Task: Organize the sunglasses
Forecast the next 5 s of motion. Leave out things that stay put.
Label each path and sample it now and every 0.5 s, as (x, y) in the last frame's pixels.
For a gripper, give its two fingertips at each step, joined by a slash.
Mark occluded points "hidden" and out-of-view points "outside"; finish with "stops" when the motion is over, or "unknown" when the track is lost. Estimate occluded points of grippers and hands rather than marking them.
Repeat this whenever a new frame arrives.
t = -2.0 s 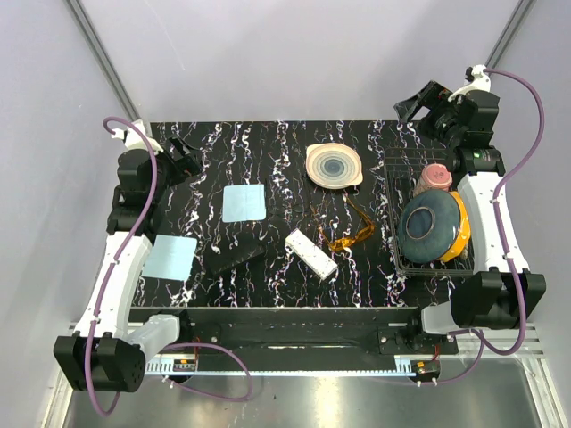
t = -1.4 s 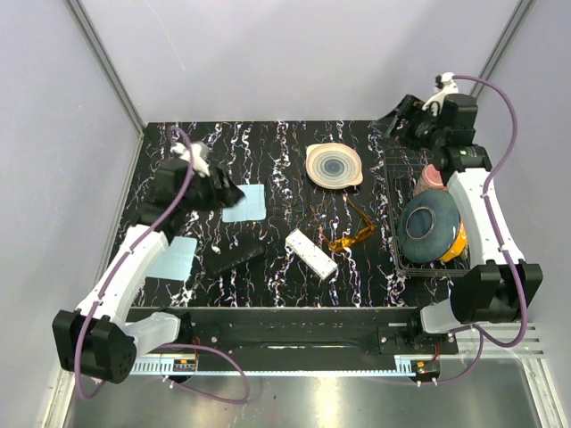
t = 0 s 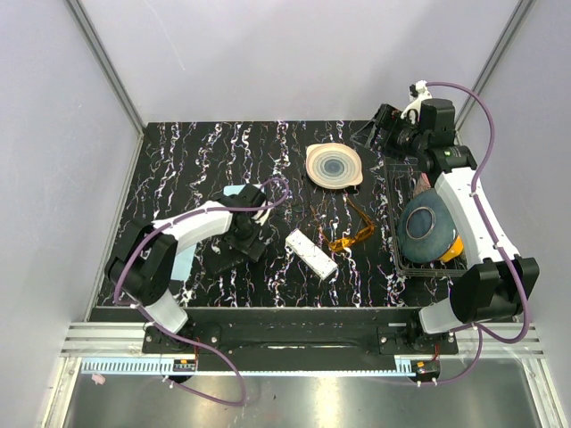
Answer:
black glasses case: (236, 257) (215, 232) (195, 206) (190, 203) (186, 200) stops
white patterned glasses case: (311, 254) (311, 254) (311, 254) (311, 254) (310, 254) (299, 254) (288, 254) (281, 254) (286, 253) (286, 265) (285, 267)
left gripper: (252, 261)/(243, 247) (219, 228)/(225, 221) (186, 196)/(206, 196) (181, 191)/(205, 190) (178, 191)/(205, 188) (185, 210)/(209, 201) (192, 229)/(214, 213) (204, 239)/(222, 223) (234, 245)/(249, 232) (261, 253)/(270, 242) (263, 254)/(272, 244)
right gripper: (351, 137)/(373, 152) (338, 150)/(361, 162) (325, 163)/(350, 171) (303, 200)/(325, 217) (285, 232)/(303, 255) (279, 244)/(298, 254) (274, 256)/(293, 252) (271, 263)/(291, 251) (277, 260)/(298, 252) (282, 269)/(300, 263) (282, 269)/(298, 265)

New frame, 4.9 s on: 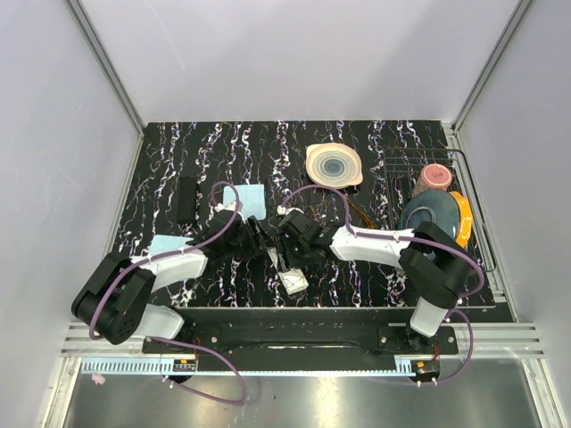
white patterned glasses case: (285, 267) (285, 267) (284, 267) (286, 266) (287, 265) (289, 261) (292, 258) (275, 253) stops
left gripper: (263, 254)/(272, 243) (261, 255)/(270, 245) (262, 255)/(270, 245) (262, 255)/(271, 246) (262, 255)/(269, 247) (260, 256)/(268, 247) (250, 255)/(258, 241) (249, 273)/(258, 262) (249, 276)/(258, 266) (248, 279)/(257, 269) (247, 283)/(255, 274)
right gripper: (282, 269)/(298, 265) (281, 270)/(296, 266) (279, 269)/(293, 266) (284, 268)/(294, 264) (298, 269)/(306, 266) (307, 268)/(314, 266) (310, 268)/(317, 270) (288, 265)/(295, 271) (275, 261)/(283, 269) (291, 247)/(299, 252) (287, 232)/(296, 237)

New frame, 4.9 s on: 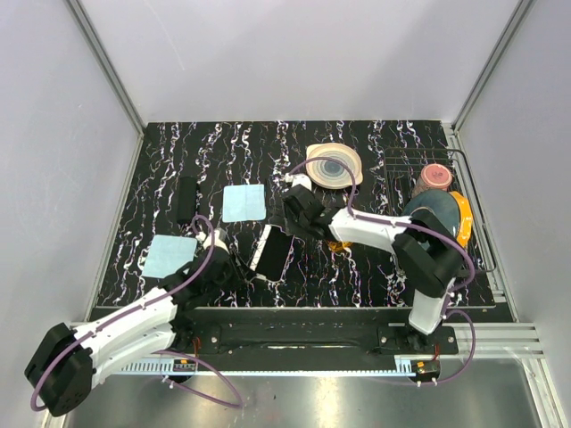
left gripper: (247, 283)/(255, 273) (245, 288)/(253, 279) (246, 287)/(253, 277) (244, 278)/(251, 269) (225, 248)/(234, 235) (220, 213)/(232, 201) (216, 192)/(230, 181) (207, 195)/(222, 184) (183, 196)/(194, 183) (170, 196)/(183, 183) (168, 196)/(181, 183)
right gripper: (286, 233)/(296, 237) (289, 231)/(298, 234) (294, 238)/(303, 240) (301, 259)/(311, 260) (291, 228)/(304, 230) (272, 206)/(284, 207) (262, 190)/(275, 189) (259, 193)/(272, 192) (234, 214)/(247, 212) (226, 227)/(240, 225) (227, 227)/(237, 226)

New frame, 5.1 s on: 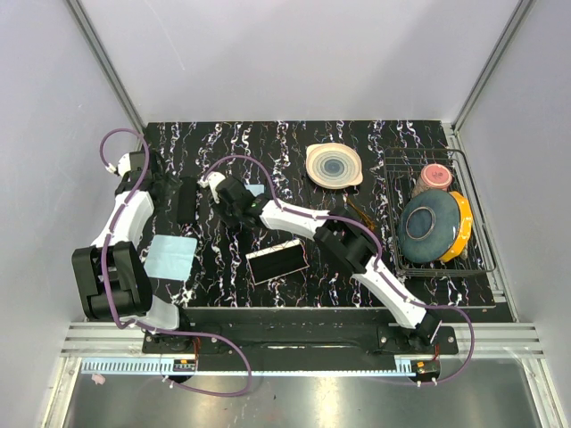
light blue cleaning cloth: (244, 203) (244, 203) (246, 210) (248, 217) (250, 222) stops
left gripper: (168, 196)/(181, 183) (170, 196)/(183, 183) (188, 197)/(202, 185) (207, 198)/(221, 187) (225, 199)/(239, 189) (234, 199)/(248, 189) (237, 201)/(251, 192) (242, 201)/(253, 195) (243, 200)/(251, 196) (242, 199)/(250, 195) (238, 196)/(246, 192)
right gripper: (227, 226)/(236, 226) (228, 226)/(236, 226) (246, 222)/(255, 223) (264, 218)/(274, 220) (278, 212)/(289, 215) (278, 202)/(289, 205) (279, 202)/(291, 204) (283, 208)/(295, 210) (285, 213)/(296, 215) (286, 217)/(297, 219) (281, 217)/(292, 219)

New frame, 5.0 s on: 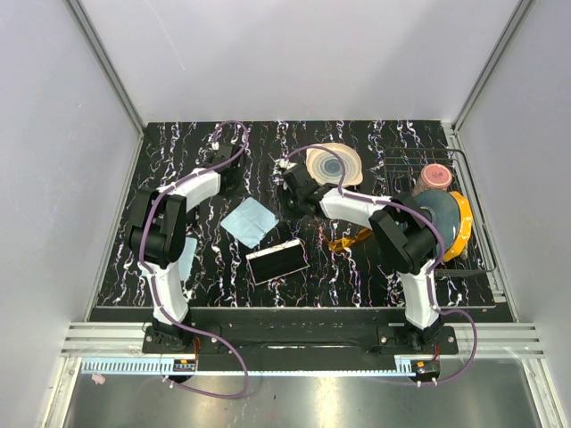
left gripper: (237, 196)/(245, 192) (238, 196)/(246, 192) (240, 198)/(249, 193) (246, 199)/(254, 195) (250, 200)/(257, 196) (249, 198)/(254, 195) (244, 197)/(251, 194) (239, 199)/(248, 194) (230, 198)/(241, 192) (221, 196)/(232, 189) (213, 197)/(225, 189)
right gripper: (281, 217)/(292, 218) (274, 218)/(283, 219) (274, 218)/(281, 219) (274, 218)/(280, 219) (274, 218)/(279, 219) (273, 215)/(277, 217) (270, 211)/(274, 213) (269, 211)/(273, 213) (263, 216)/(268, 218) (256, 223)/(262, 224) (250, 229)/(257, 230)

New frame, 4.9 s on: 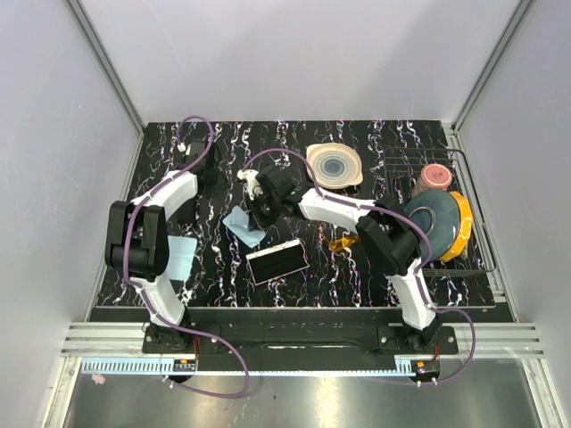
left gripper: (212, 195)/(225, 187) (218, 212)/(230, 201) (218, 213)/(229, 203) (216, 212)/(228, 202) (219, 213)/(230, 203) (222, 214)/(233, 205) (224, 214)/(235, 207) (224, 215)/(234, 208) (224, 221)/(234, 212) stops

